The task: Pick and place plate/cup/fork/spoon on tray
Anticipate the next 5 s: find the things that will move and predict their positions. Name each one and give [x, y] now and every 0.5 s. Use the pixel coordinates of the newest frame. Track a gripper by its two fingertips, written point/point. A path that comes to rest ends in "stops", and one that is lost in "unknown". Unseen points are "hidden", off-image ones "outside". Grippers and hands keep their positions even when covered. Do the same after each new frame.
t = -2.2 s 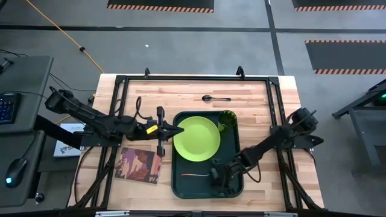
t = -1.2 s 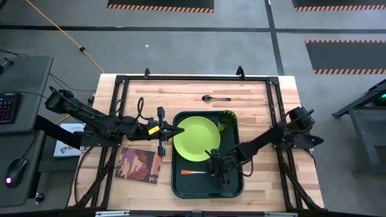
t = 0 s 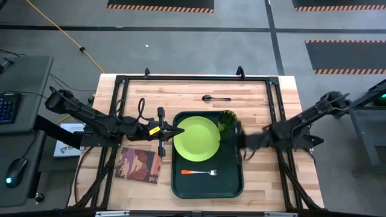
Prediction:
black spoon: [217, 98] [217, 98] [216, 98] [216, 98] [216, 98] [216, 97] [221, 98] [226, 100] stops
robot's right gripper: [219, 142]/[219, 142] [231, 85]/[231, 85] [238, 84]/[239, 84] [232, 97]/[235, 96] [225, 101]/[228, 99] [229, 102]/[230, 100] [233, 103]/[233, 103] [242, 109]/[242, 109] [235, 102]/[235, 102] [229, 103]/[233, 100] [231, 102]/[234, 99]

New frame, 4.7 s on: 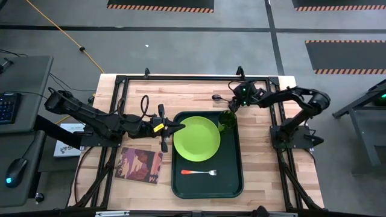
black spoon: [226, 100] [229, 96] [233, 93] [236, 89] [232, 85] [218, 93] [207, 106] [198, 119] [193, 126] stops
robot's left gripper: [185, 126]/[185, 126] [185, 126]/[185, 126] [185, 126]/[185, 126] [185, 126]/[185, 126] [185, 126]/[185, 126] [186, 121]/[186, 121] [192, 116]/[193, 117] [196, 117]/[195, 127] [195, 125]/[193, 137] [195, 123]/[195, 125] [188, 121]/[188, 121]
robot's right gripper: [229, 103]/[233, 99] [236, 100]/[236, 100] [239, 99]/[239, 99] [240, 95]/[240, 95] [237, 92]/[237, 92] [220, 99]/[220, 99] [211, 111]/[211, 111] [205, 123]/[205, 123] [195, 129]/[195, 129] [195, 129]/[195, 129] [196, 124]/[196, 123]

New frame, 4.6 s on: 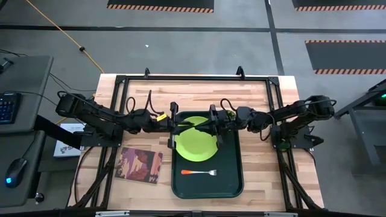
black spoon: [192, 126] [193, 128] [194, 130] [195, 133] [196, 132] [199, 131] [199, 132] [198, 135] [205, 145] [220, 162] [217, 143]
robot's left gripper: [195, 124]/[195, 124] [186, 122]/[186, 122] [192, 133]/[192, 133] [196, 132]/[196, 132] [196, 130]/[196, 130] [200, 131]/[200, 131] [200, 131]/[200, 131] [194, 128]/[194, 130] [188, 113]/[190, 118] [186, 117]/[187, 123] [186, 124]/[185, 131]
robot's right gripper: [195, 128]/[195, 128] [196, 126]/[196, 123] [195, 128]/[196, 120] [196, 129]/[197, 120] [197, 132]/[198, 123] [196, 135]/[196, 126] [194, 129]/[194, 128] [201, 128]/[201, 128] [207, 138]/[207, 138] [226, 148]/[226, 148] [224, 135]/[224, 135]

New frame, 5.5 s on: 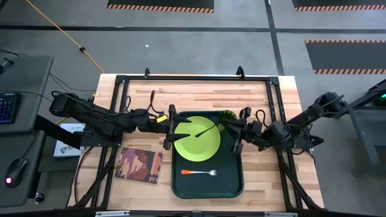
black spoon: [209, 128] [209, 125] [208, 123] [205, 128] [199, 141] [199, 164] [198, 166] [195, 167] [191, 169] [188, 170] [185, 172]
robot's left gripper: [192, 123]/[190, 135] [199, 125]/[198, 136] [199, 129]/[199, 130] [197, 126]/[197, 126] [186, 136]/[186, 136] [183, 171]/[183, 171] [184, 166]/[184, 166] [180, 169]/[180, 169] [179, 173]/[179, 173] [172, 171]/[172, 171] [169, 175]/[169, 175]
robot's right gripper: [221, 121]/[221, 121] [220, 117]/[220, 117] [219, 117]/[219, 117] [220, 117]/[220, 117] [229, 118]/[234, 110] [232, 121]/[238, 113] stops

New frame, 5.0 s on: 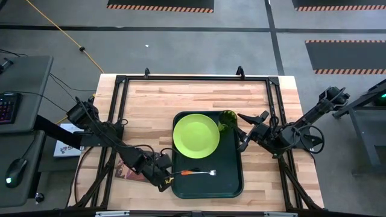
black spoon: [185, 172] [185, 172] [194, 161] [198, 162] [201, 164] [203, 165] [204, 166] [203, 169] [203, 170] [203, 174] [200, 170]
robot's left gripper: [169, 175]/[169, 175] [170, 177]/[170, 177] [179, 165]/[179, 165] [184, 171]/[184, 171] [187, 171]/[187, 171] [189, 167]/[189, 167] [189, 170]/[189, 170] [188, 173]/[188, 173] [188, 173]/[188, 173] [186, 174]/[186, 174] [184, 172]/[184, 172]
robot's right gripper: [231, 123]/[237, 114] [231, 123]/[237, 114] [231, 123]/[237, 115] [231, 123]/[237, 115] [229, 123]/[234, 115] [228, 124]/[234, 115] [228, 124]/[234, 115] [228, 124]/[234, 115] [228, 124]/[234, 115] [226, 128]/[231, 119] [225, 131]/[230, 121]

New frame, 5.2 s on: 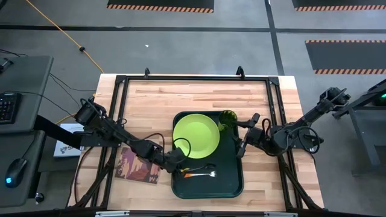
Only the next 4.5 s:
robot's left gripper: [185, 173]/[185, 173] [184, 168]/[185, 168] [183, 167]/[183, 167] [183, 166]/[183, 167] [183, 165]/[184, 166] [184, 165]/[184, 166] [183, 164]/[184, 165] [183, 161]/[185, 167] [185, 140]/[186, 147] [183, 119]/[183, 125]
robot's right gripper: [225, 131]/[230, 121] [225, 131]/[230, 121] [225, 131]/[230, 121] [225, 131]/[230, 121] [225, 131]/[230, 122] [225, 131]/[230, 122] [225, 131]/[230, 122] [225, 131]/[230, 122] [225, 132]/[229, 123] [222, 151]/[225, 145]

